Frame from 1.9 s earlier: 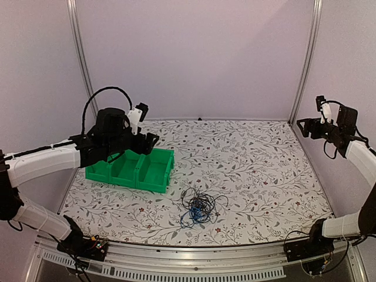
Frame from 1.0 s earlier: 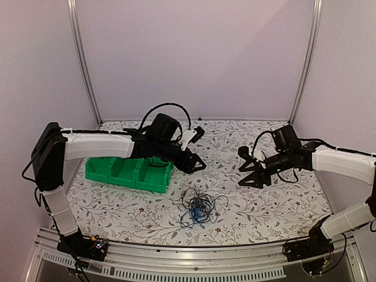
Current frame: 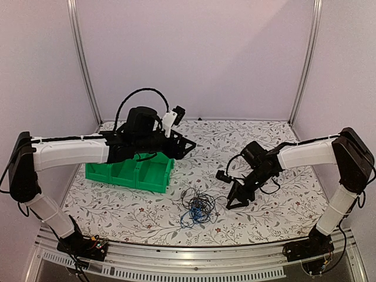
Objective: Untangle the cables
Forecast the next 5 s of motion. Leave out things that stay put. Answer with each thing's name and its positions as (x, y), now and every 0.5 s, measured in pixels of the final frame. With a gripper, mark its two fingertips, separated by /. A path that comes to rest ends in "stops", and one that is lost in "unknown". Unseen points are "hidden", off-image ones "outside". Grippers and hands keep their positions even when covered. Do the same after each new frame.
short black cable: (206, 204) (206, 204) (206, 203) (206, 203) (207, 196) (222, 163) (249, 124) (285, 99) (255, 121) (258, 154) (248, 161)
long black cable: (199, 202) (199, 202) (199, 202) (199, 202) (199, 203) (207, 199) (212, 196) stops
curly black cable: (202, 207) (202, 207) (202, 207) (202, 208) (203, 208) (210, 204) (214, 202) stops
blue cable: (194, 216) (194, 216) (194, 216) (194, 217) (195, 216) (204, 209) (210, 206) stops
robot's left gripper: (182, 138)/(195, 146) (182, 136)/(195, 144) (181, 136)/(195, 144) (182, 136)/(195, 144) (205, 162)/(216, 175) (223, 180)/(228, 184) (222, 187)/(226, 190) (219, 190)/(225, 193) (217, 179)/(227, 186) (216, 159)/(230, 168) (237, 165)/(247, 180)
robot's right gripper: (228, 207)/(229, 199) (224, 208)/(226, 202) (228, 197)/(232, 191) (223, 200)/(223, 200) (228, 174)/(228, 174) (239, 119)/(239, 119) (281, 44)/(281, 44) outside (274, 81)/(274, 81) (268, 116)/(268, 116) (267, 120)/(267, 120)

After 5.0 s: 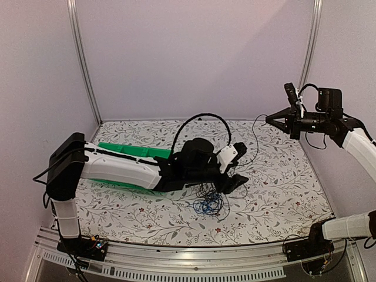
short black cable: (248, 161) (251, 160) (239, 162) (168, 122) (107, 143) (94, 148) (100, 148) (103, 158) (103, 163) stops
robot's left gripper: (237, 165)/(247, 180) (247, 166)/(251, 172) (241, 159)/(241, 159) (164, 104)/(164, 104) (99, 120)/(99, 120) (84, 132)/(84, 132) (98, 140)/(98, 140) (104, 154)/(104, 154) (102, 159)/(109, 159) (98, 147)/(107, 146) (172, 155)/(181, 160)
robot's right gripper: (267, 120)/(267, 120) (267, 119)/(267, 119) (265, 134)/(266, 128) (263, 144)/(265, 134) (262, 145)/(264, 136) (261, 147)/(264, 137) (261, 149)/(263, 140) (259, 153)/(261, 145) (259, 155)/(261, 147) (258, 157)/(259, 149) (244, 170)/(244, 164)

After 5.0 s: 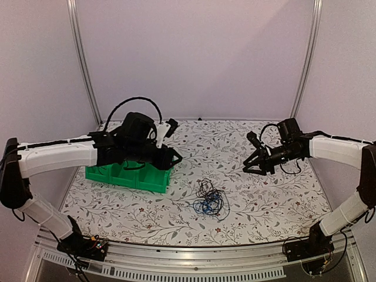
long black cable: (210, 194) (210, 194) (210, 194) (211, 193) (219, 193) (224, 193) (225, 192) (229, 185) (249, 146) (254, 130) (273, 138)
curly black cable: (213, 202) (213, 202) (213, 202) (213, 202) (218, 201) (221, 201) (221, 200) (221, 198) (218, 195) stops
blue cable: (207, 207) (207, 207) (207, 207) (207, 207) (210, 205) (211, 204) (212, 203) (213, 200) (212, 199) stops
robot's left gripper: (172, 155)/(181, 160) (203, 177)/(210, 181) (204, 176)/(210, 179) (207, 179)/(207, 179) (226, 176)/(226, 176) (233, 173)/(233, 173) (233, 171)/(234, 172) (229, 181)/(234, 184) (220, 184)/(223, 185) stops
robot's right gripper: (244, 170)/(244, 164) (237, 173)/(238, 169) (238, 173)/(239, 169) (238, 174)/(239, 169) (237, 175)/(237, 169) (233, 180)/(233, 174) (233, 178)/(233, 178) (239, 161)/(239, 161) (271, 77)/(271, 77) (274, 74)/(274, 74) (329, 3)/(329, 3)

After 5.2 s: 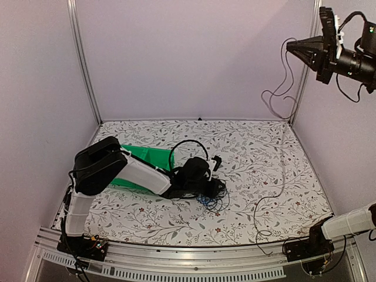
long black cable: (280, 141) (256, 163) (255, 159) (257, 154) (257, 153) (257, 131) (196, 115) (150, 117) (120, 126) (119, 128) (121, 130)
robot's left gripper: (219, 184)/(224, 186) (220, 158)/(228, 161) (235, 162)/(242, 170) (242, 175)/(247, 184) (256, 178)/(258, 183) (262, 136)/(262, 136) (215, 68)/(215, 68) (154, 57)/(154, 57) (131, 78)/(131, 78) (127, 87)/(127, 87) (118, 64)/(118, 64)
robot's right gripper: (288, 46)/(288, 46) (266, 125)/(266, 125) (268, 116)/(268, 116) (268, 113)/(268, 113) (268, 114)/(268, 113) (279, 98)/(279, 98) (265, 136)/(270, 126) (257, 158)/(260, 148) stops

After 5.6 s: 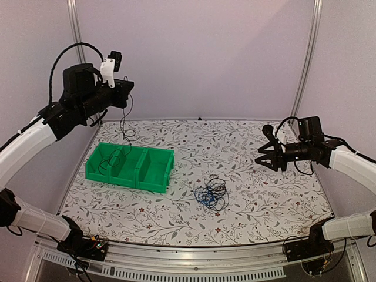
long black cable: (123, 132) (130, 135) (130, 148) (126, 161) (124, 167) (124, 169) (126, 169) (129, 168) (129, 168) hidden hidden
robot's left gripper: (133, 85)/(133, 85) (136, 82)/(136, 82) (136, 113)/(136, 113) (130, 132)/(130, 132) (143, 149)/(143, 149) (139, 155)/(139, 155) (135, 158)/(141, 157) (131, 141)/(140, 140) (178, 160)/(188, 164) (185, 167)/(198, 171) (183, 170)/(196, 173)
robot's right gripper: (256, 161)/(259, 151) (255, 163)/(258, 154) (255, 166)/(258, 157) (255, 168)/(258, 158) (255, 170)/(257, 161) (254, 172)/(257, 163) (254, 173)/(256, 164) (248, 178)/(249, 171) (233, 175)/(235, 170) (222, 176)/(224, 171) (219, 180)/(219, 179)

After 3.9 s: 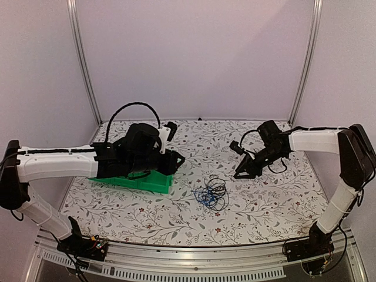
curly black cable: (216, 193) (216, 193) (216, 191) (216, 187) (220, 186) (220, 186) (220, 186) (220, 186) (219, 182) (218, 179) (220, 169)
blue cable: (207, 199) (207, 199) (207, 198) (208, 196) (209, 192) stops
robot's left gripper: (174, 157)/(184, 160) (185, 168)/(198, 172) (183, 170)/(195, 173) (190, 170)/(202, 173) (203, 164)/(214, 166) (207, 167)/(218, 168) (200, 178)/(211, 178) (203, 175)/(214, 175) (203, 176)/(214, 176) (211, 170)/(223, 170) (209, 166)/(218, 164)
robot's right gripper: (235, 177)/(237, 172) (223, 175)/(225, 170) (219, 182)/(220, 179) (222, 155)/(222, 155) (226, 145)/(226, 145) (230, 172)/(233, 166) (225, 179)/(227, 174) (224, 171)/(226, 166) (224, 177)/(225, 173) (225, 163)/(225, 163) (227, 160)/(227, 160)

